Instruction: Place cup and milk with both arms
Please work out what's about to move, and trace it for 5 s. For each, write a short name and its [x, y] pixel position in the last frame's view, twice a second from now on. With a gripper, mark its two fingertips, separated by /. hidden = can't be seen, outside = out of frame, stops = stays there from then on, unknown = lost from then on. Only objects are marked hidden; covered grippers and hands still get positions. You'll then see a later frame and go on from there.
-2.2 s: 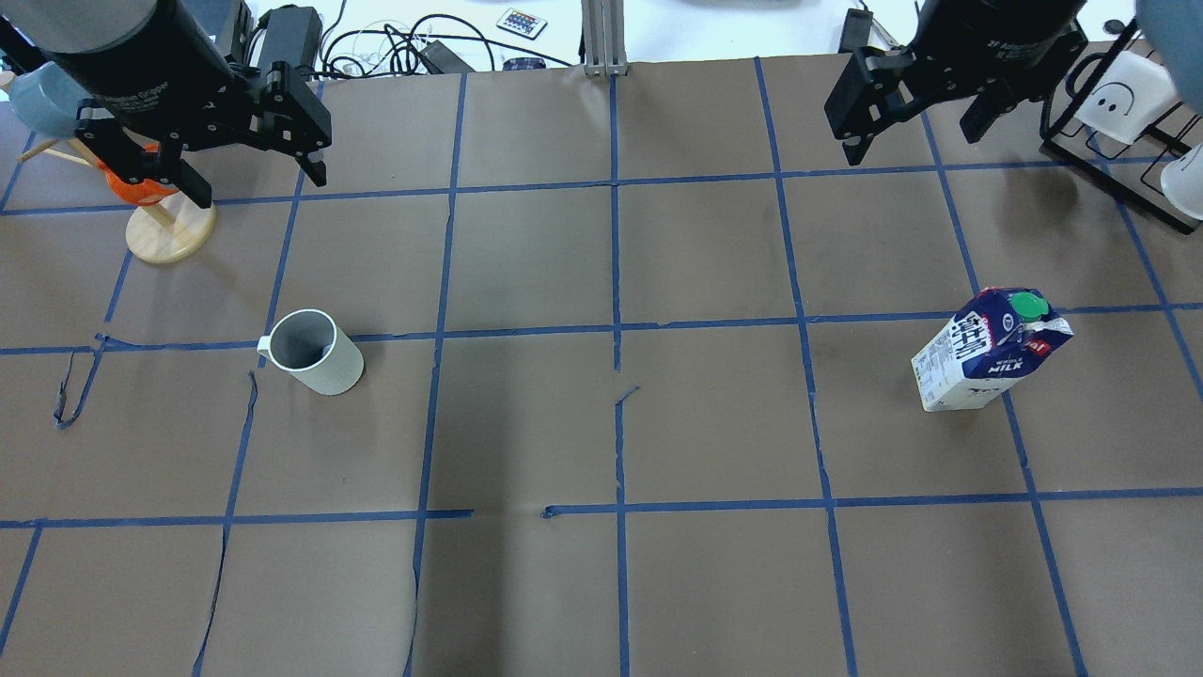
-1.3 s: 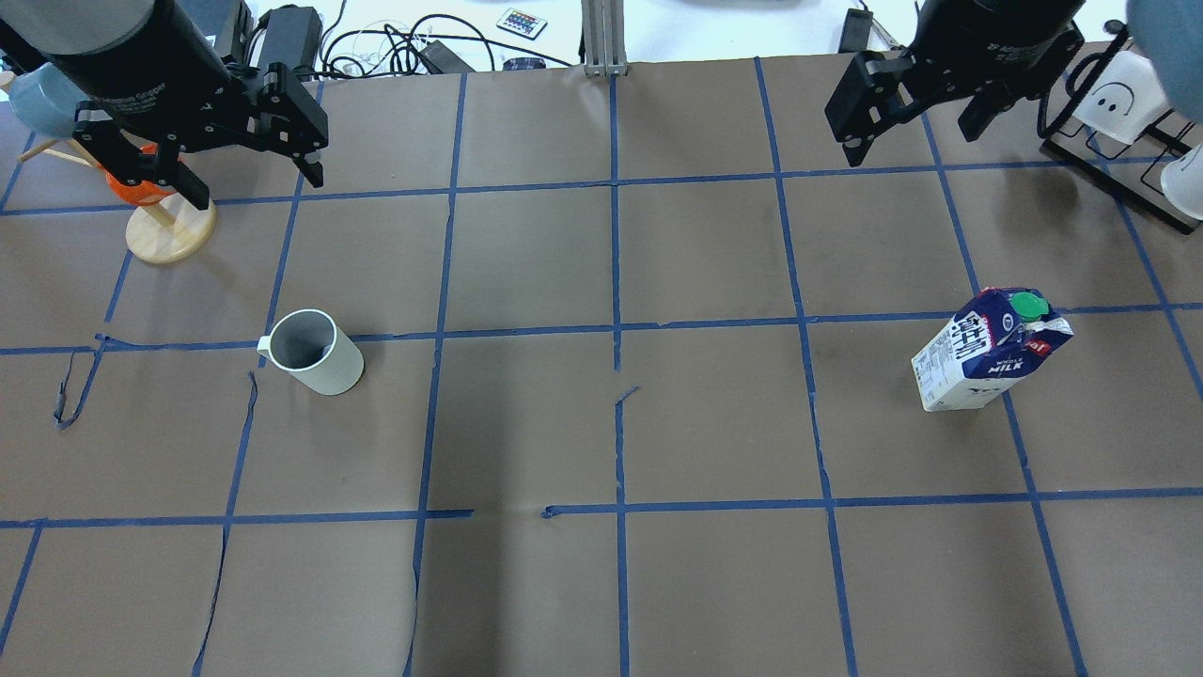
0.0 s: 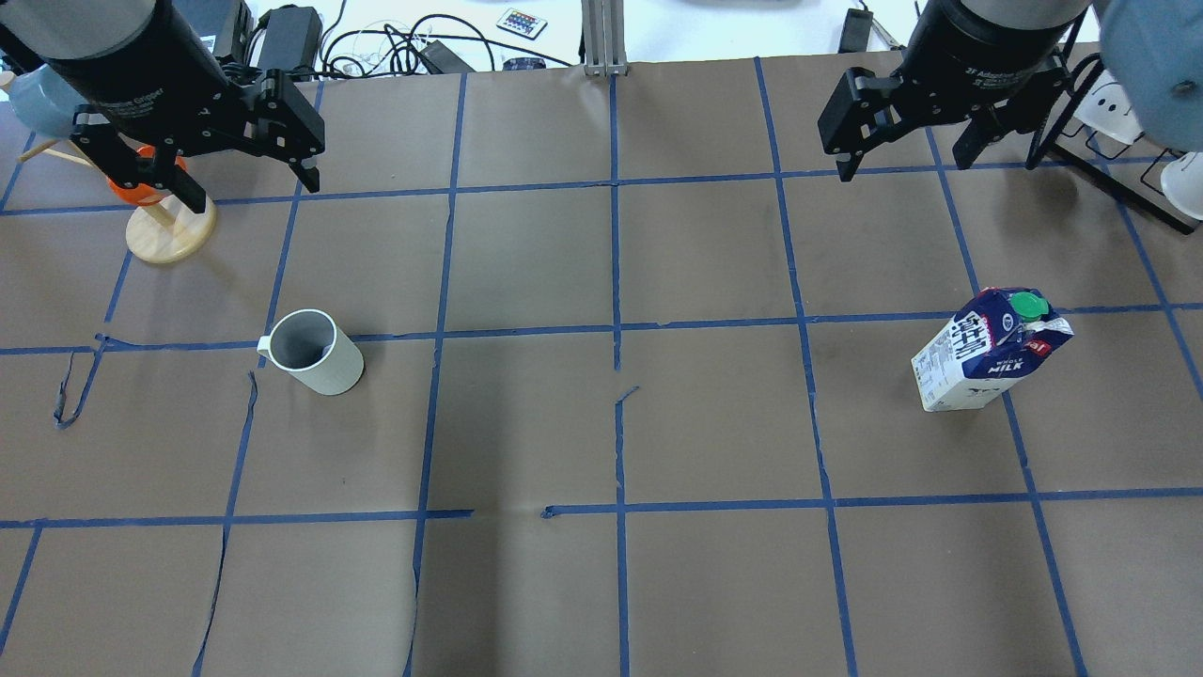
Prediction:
white mug: [314, 352] [314, 352] [314, 352] [314, 352] [314, 352] [314, 352] [353, 355] [429, 361] [505, 366] [585, 408] [610, 426]
robot's left gripper: [208, 205]/[312, 184] [261, 231]/[347, 223] [283, 301]/[351, 304] [280, 310]/[347, 313] [291, 316]/[361, 314] [313, 349]/[373, 346] [342, 349]/[351, 349] [377, 319]/[380, 319] [515, 332]/[518, 331] [619, 394]/[623, 392] [643, 413]/[650, 410]

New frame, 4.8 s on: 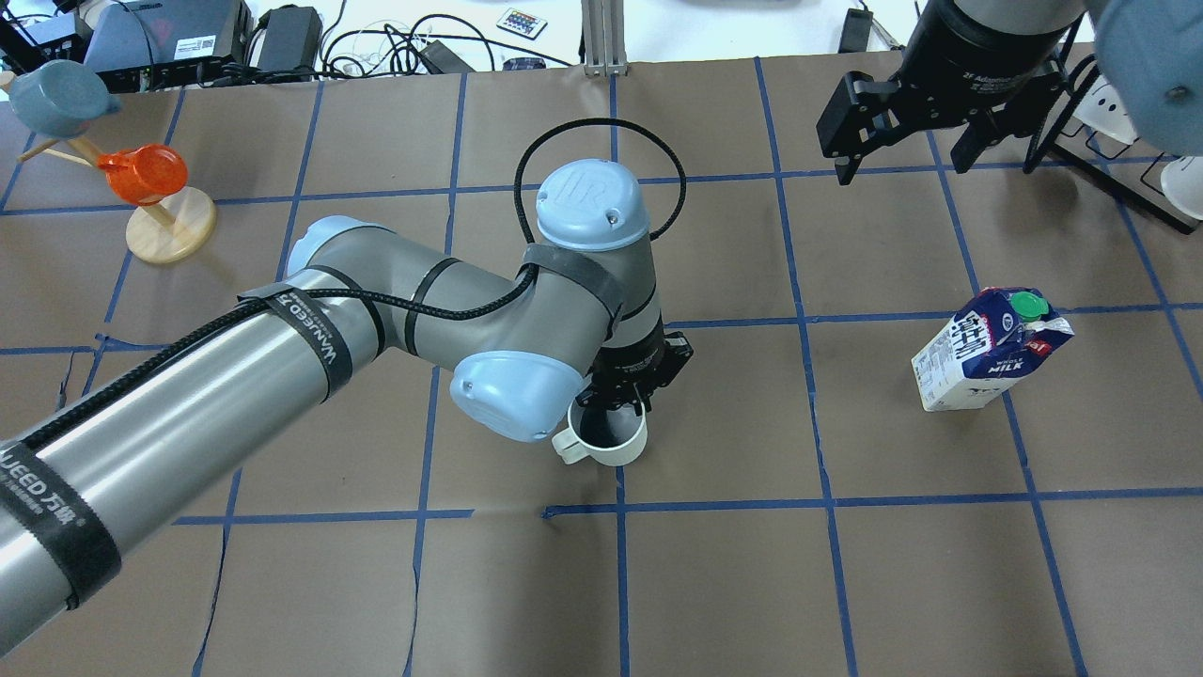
blue and white milk carton: [987, 350] [987, 350] [987, 350] [987, 350] [987, 350] [987, 350] [987, 350] [990, 347] [970, 318] [835, 327] [732, 356]
robot's left gripper: [640, 407]/[643, 405] [632, 415]/[660, 400] [579, 352]/[651, 315] [437, 259]/[526, 235] [283, 205]/[381, 189] [247, 210]/[346, 200] [243, 216]/[344, 205] stops
robot's right gripper: [847, 172]/[954, 162] [847, 172]/[954, 161] [846, 171]/[953, 161] [857, 170]/[965, 161] [963, 214]/[1060, 210] [975, 292]/[1056, 284] [967, 331]/[1042, 320] [988, 330]/[1022, 325] [981, 291]/[1005, 289] [843, 294]/[869, 296] [728, 330]/[752, 332]

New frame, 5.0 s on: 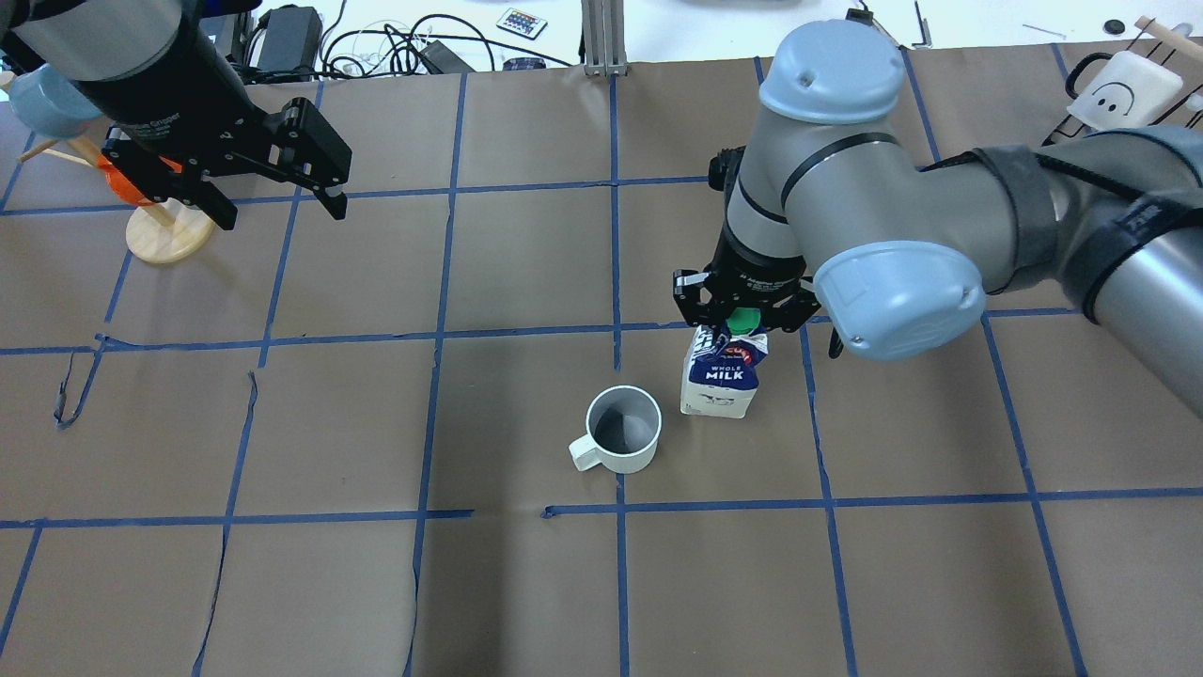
blue and white milk carton: [724, 359] [711, 377] [705, 390] [705, 398] [705, 408] stops
robot's right gripper: [723, 334]/[747, 335] [700, 361]/[723, 360] [700, 370]/[723, 369] [697, 382]/[720, 381] [694, 393]/[721, 392] [676, 342]/[758, 340] [800, 193]/[893, 195] [845, 112]/[951, 109] [850, 132]/[958, 122] stops

